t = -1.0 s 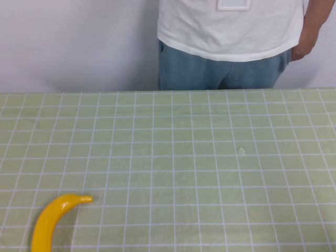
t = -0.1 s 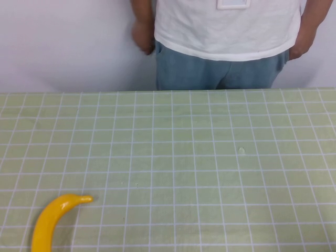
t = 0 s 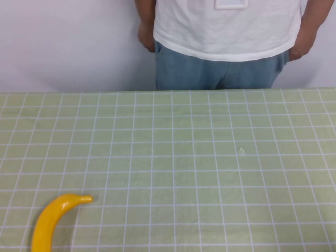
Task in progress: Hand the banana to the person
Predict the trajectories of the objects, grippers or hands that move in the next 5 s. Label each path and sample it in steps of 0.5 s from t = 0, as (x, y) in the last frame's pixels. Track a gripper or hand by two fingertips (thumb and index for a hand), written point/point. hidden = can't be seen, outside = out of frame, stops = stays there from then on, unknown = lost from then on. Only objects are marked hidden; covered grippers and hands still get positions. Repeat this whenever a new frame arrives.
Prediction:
yellow banana: (48, 225) (48, 225) (48, 225) (48, 225) (48, 225) (48, 225) (48, 225) (48, 225) (47, 216) (45, 157) (81, 95)
hand on the left: (155, 48)/(152, 52) (152, 71)/(150, 78) (153, 72)/(152, 79) (155, 73)/(154, 79) (155, 73)/(153, 79) (155, 77)/(152, 80) (155, 77)/(152, 80) (155, 78)/(152, 81) (160, 80)/(155, 83) (166, 91)/(171, 100) (144, 138)/(184, 170)
hand on the right: (288, 55)/(289, 60) (286, 57)/(288, 62) (284, 54)/(288, 59) (281, 52)/(286, 55) (280, 54)/(285, 57) (280, 56)/(287, 59) (281, 55)/(287, 58) (280, 57)/(287, 60) (281, 58)/(287, 61) (283, 55)/(290, 58) (286, 51)/(294, 53)
robot's left gripper: outside outside outside outside outside outside (16, 229)/(45, 225) outside/(51, 250) outside (28, 190)/(45, 190) (55, 110)/(71, 115)

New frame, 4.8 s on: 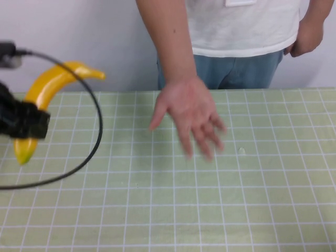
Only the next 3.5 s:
yellow banana: (44, 98) (136, 89) (151, 101) (163, 109) (169, 103) (175, 96) (180, 100) (180, 99)
hand on the left: (151, 129)/(190, 157) (134, 151)/(176, 189) (143, 133)/(172, 157) (150, 120)/(170, 127) (152, 121)/(175, 104) (155, 121)/(181, 81) (158, 126)/(185, 86) (158, 125)/(185, 85)
hand on the right: (285, 54)/(292, 56) (289, 47)/(297, 48) (288, 48)/(295, 49) (287, 49)/(294, 51) (286, 50)/(293, 52) stops
robot's left gripper: (26, 133)/(43, 135) (107, 116)/(121, 124) (133, 127)/(144, 137) (132, 131)/(143, 141) (119, 107)/(145, 127) (78, 67)/(79, 68) (42, 139)/(42, 139) (15, 129)/(15, 129)

